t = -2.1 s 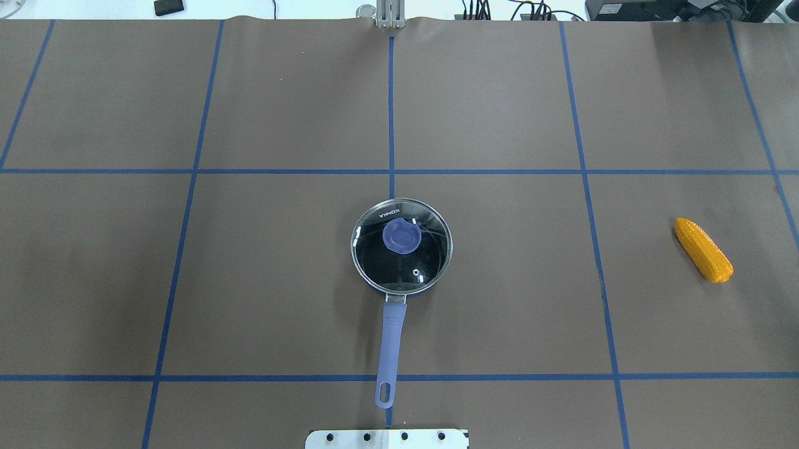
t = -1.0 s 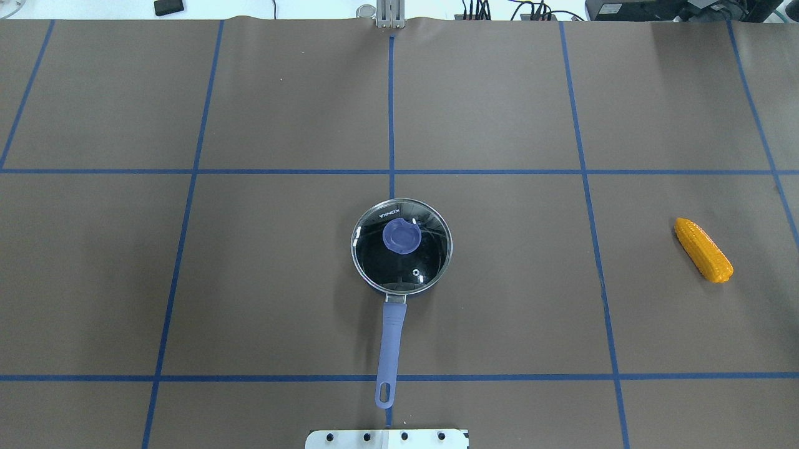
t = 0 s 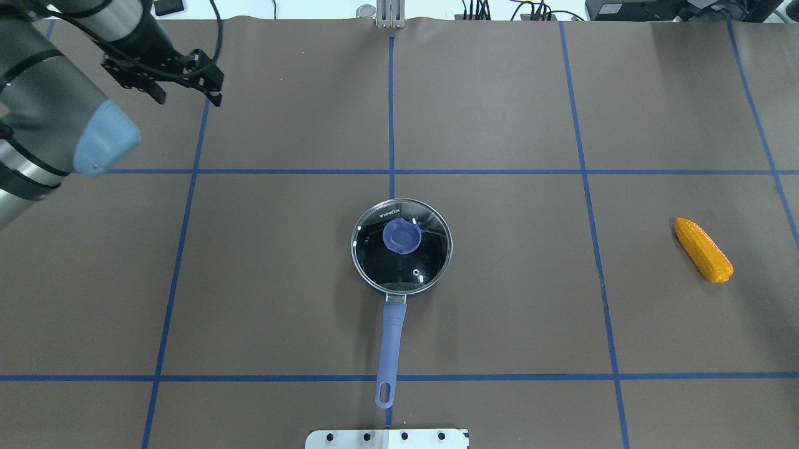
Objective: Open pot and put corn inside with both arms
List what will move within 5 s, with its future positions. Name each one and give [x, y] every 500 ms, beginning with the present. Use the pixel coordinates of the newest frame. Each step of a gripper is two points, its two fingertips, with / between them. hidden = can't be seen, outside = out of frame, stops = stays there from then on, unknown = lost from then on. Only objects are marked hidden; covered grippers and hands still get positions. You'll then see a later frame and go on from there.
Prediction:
glass lid with blue knob: [401, 246] [401, 246] [401, 246] [401, 246] [401, 246] [401, 246] [401, 246] [401, 246] [401, 239] [399, 222] [391, 211]
robot's left gripper: [166, 100]/[218, 103] [287, 159]/[340, 159] [349, 196]/[402, 199] [369, 219]/[421, 224] [378, 226]/[429, 232] [378, 228]/[429, 234] [381, 231]/[423, 236] [384, 233]/[420, 237] [386, 229]/[422, 233] [378, 200]/[416, 202] [362, 179]/[400, 181]
robot's right gripper: outside [789, 193]/outside [768, 193]/outside [730, 187]/[770, 175] [721, 189]/[761, 175] [721, 192]/[760, 177] [720, 195]/[758, 179] [719, 195]/[757, 180] [717, 199]/[754, 183] [711, 225]/[748, 207] [691, 251]/[727, 231]

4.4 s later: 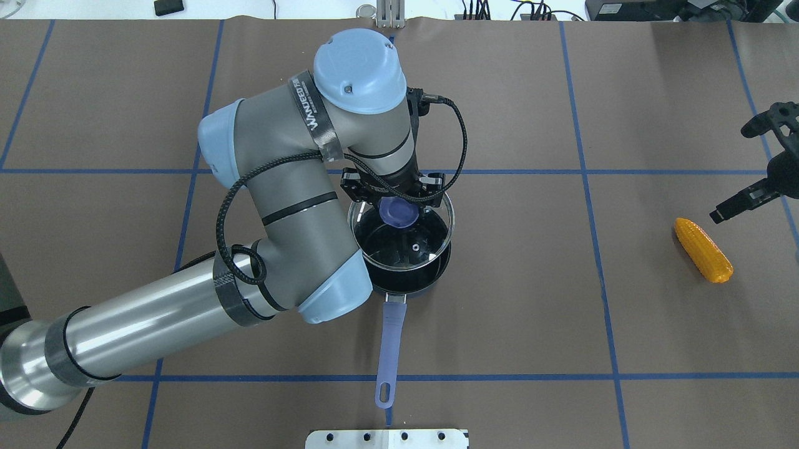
glass lid with blue knob: [401, 224] [392, 213] [384, 202] [376, 191] [355, 179] [305, 163] [254, 151] [219, 151] [209, 155] [201, 158] [161, 171]
yellow corn cob: [703, 251] [703, 251] [703, 251] [703, 251] [673, 232] [602, 213] [497, 238] [431, 246] [407, 251] [387, 260] [390, 259]
robot's left gripper: [382, 207]/[419, 210] [365, 180]/[403, 183] [357, 175]/[395, 177] [353, 171]/[392, 174] [339, 163]/[377, 165] [286, 146]/[323, 151] [232, 132]/[267, 139] [197, 132]/[230, 141] [191, 135]/[224, 144] [182, 139]/[214, 149] [141, 154]/[170, 166]
robot's right gripper: [714, 218]/[751, 200] [693, 246]/[730, 226] [685, 257]/[717, 238] [693, 254]/[707, 246] [667, 239]/[681, 231] [595, 213]/[610, 205] [477, 241]/[494, 234] [418, 248]/[435, 241] [405, 249]/[421, 242] [391, 245]/[423, 232] [393, 229]/[437, 213]

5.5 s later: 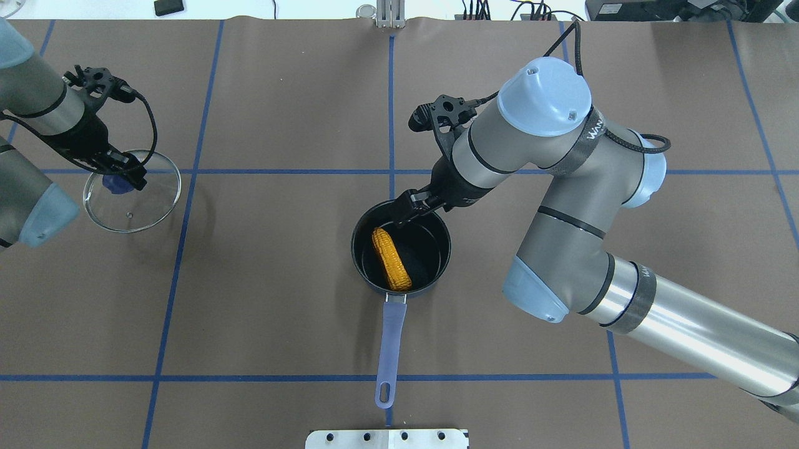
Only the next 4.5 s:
robot's left gripper: [114, 174]/[141, 185] [112, 181]/[139, 192] [114, 185]/[141, 195] [110, 183]/[142, 196] [103, 173]/[140, 188] [39, 124]/[83, 136] outside outside stops
robot's right gripper: [399, 222]/[442, 207] [400, 222]/[444, 207] [402, 222]/[445, 207] [404, 222]/[447, 207] [410, 213]/[453, 199] [442, 178]/[486, 167] [459, 163]/[503, 153] [508, 124]/[554, 118] [661, 88]/[710, 80] [777, 109]/outside

